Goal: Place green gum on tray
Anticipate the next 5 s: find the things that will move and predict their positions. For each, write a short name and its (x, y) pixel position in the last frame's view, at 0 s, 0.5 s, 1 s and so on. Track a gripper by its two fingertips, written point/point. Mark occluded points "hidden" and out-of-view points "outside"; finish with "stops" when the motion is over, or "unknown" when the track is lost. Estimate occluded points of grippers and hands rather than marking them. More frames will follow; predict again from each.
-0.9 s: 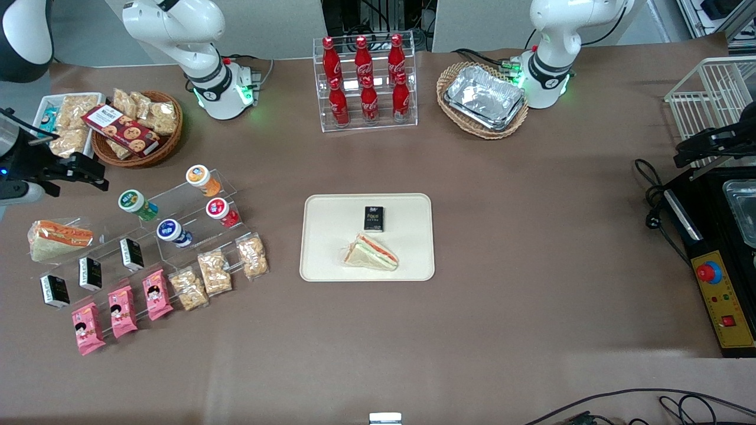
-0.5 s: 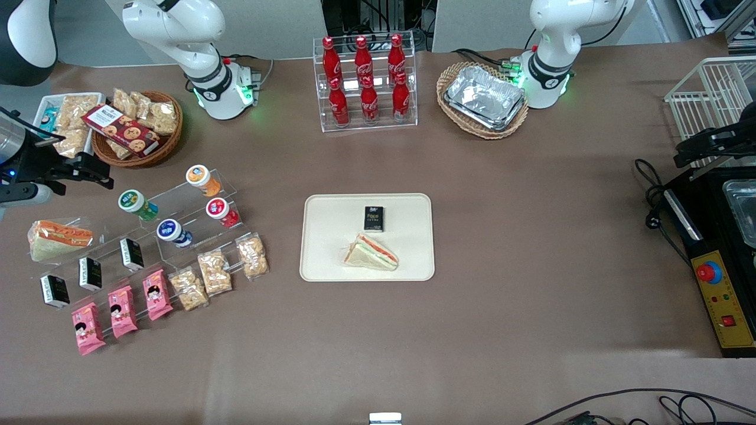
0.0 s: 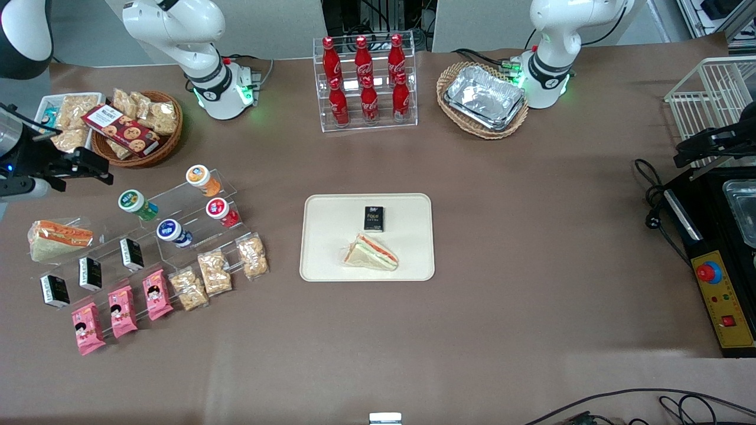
green gum bottle: (138, 204) (138, 204) (138, 204) (138, 204) (137, 204) (135, 204) (138, 196) (153, 188) (245, 203) (298, 217) (319, 215)
gripper: (67, 186)/(110, 180) (54, 169)/(95, 162) (88, 194)/(126, 187) (101, 210)/(137, 205) (113, 214)/(144, 210) (121, 215)/(140, 212) (122, 216)/(140, 213) (136, 189)/(156, 187) (239, 195)/(257, 197) (290, 224)/(305, 226) (315, 225)/(328, 227)

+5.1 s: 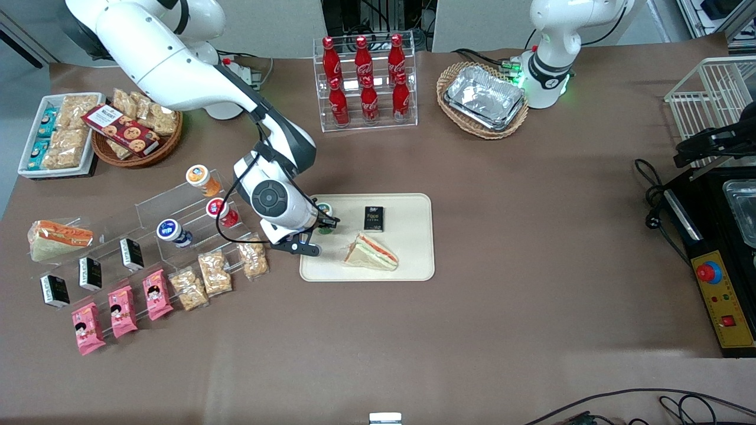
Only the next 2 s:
gripper: (316, 224)/(329, 226) (312, 222)/(331, 225) (268, 226)/(302, 232) (179, 188)/(222, 192) (82, 203)/(129, 204)

